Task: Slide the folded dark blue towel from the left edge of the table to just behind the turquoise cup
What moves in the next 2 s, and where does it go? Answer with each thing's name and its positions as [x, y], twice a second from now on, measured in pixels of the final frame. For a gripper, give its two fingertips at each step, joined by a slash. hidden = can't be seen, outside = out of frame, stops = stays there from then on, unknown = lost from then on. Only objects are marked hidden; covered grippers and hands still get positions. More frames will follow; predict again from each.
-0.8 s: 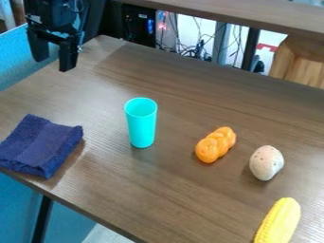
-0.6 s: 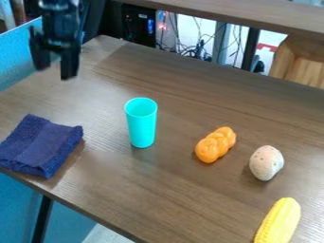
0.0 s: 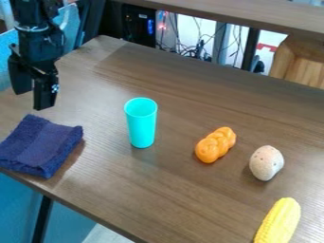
folded dark blue towel: [37, 146] [38, 146] [39, 146] [70, 115] [101, 101]
black robot gripper: [23, 92]/[44, 108] [15, 114]/[34, 131] [7, 135]/[24, 154] [41, 109]/[62, 122] [74, 95]/[92, 108]

